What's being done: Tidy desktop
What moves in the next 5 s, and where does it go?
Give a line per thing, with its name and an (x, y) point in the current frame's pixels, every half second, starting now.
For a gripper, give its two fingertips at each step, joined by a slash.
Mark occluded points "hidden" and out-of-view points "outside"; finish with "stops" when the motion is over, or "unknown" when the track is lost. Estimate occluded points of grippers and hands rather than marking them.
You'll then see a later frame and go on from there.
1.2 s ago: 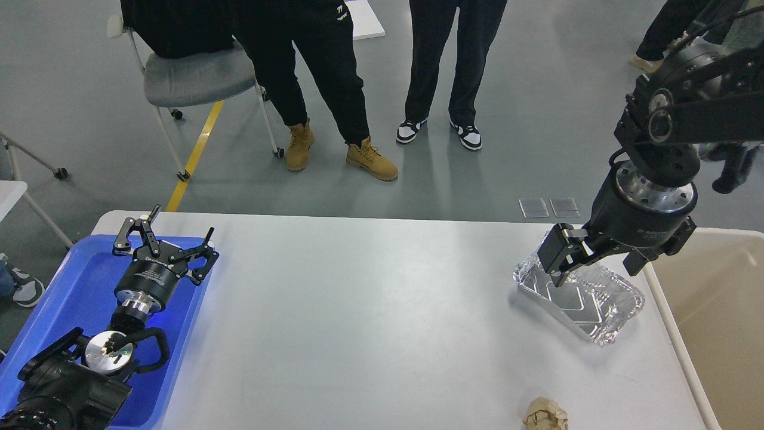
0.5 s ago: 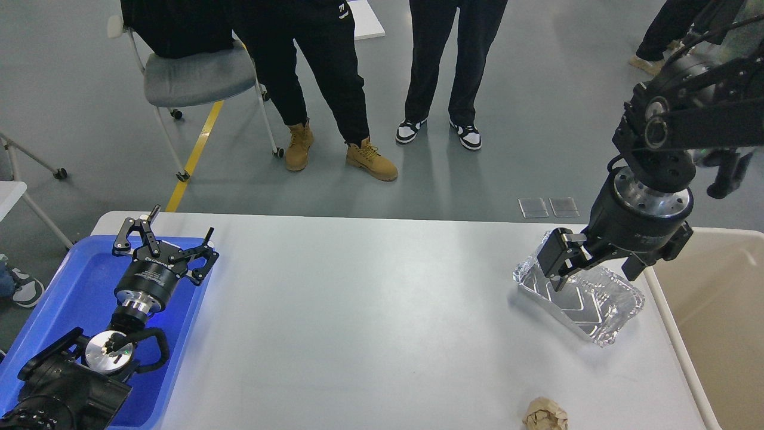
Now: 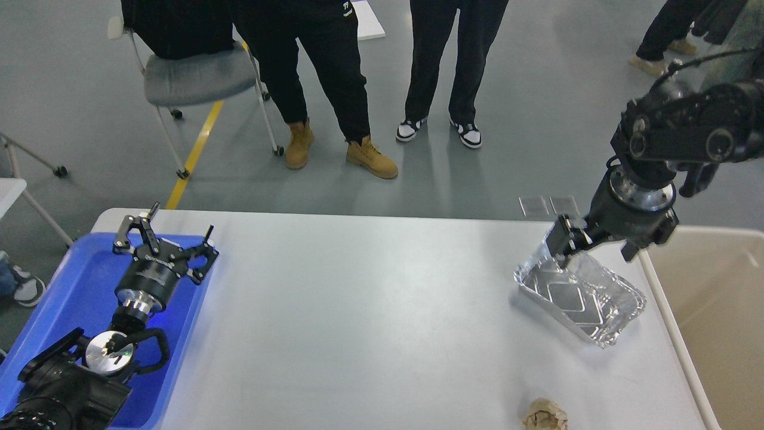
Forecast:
aluminum foil tray: (578, 290) (578, 290) (578, 290) (578, 290) (578, 290) (570, 297) (567, 294) (616, 227) (690, 173) (758, 152) (761, 202)
robot's right gripper: (557, 257)/(613, 254) (613, 279)/(666, 285) (622, 295)/(674, 305) (601, 299)/(650, 310) (601, 311)/(624, 317) (606, 313)/(606, 313) (607, 296)/(607, 296) (662, 226)/(662, 226) (751, 162)/(751, 162) outside outside

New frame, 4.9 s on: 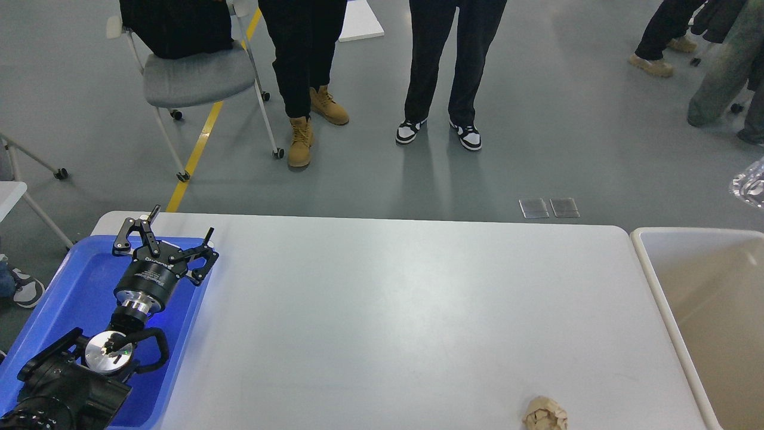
aluminum foil tray: (762, 188) (757, 250) (734, 307) (702, 342) hidden hidden hidden hidden hidden hidden hidden
robot's right gripper: outside outside outside outside outside outside outside (692, 131)/(740, 163) (605, 191)/(663, 197) (593, 272)/(655, 263) (555, 275)/(618, 268)

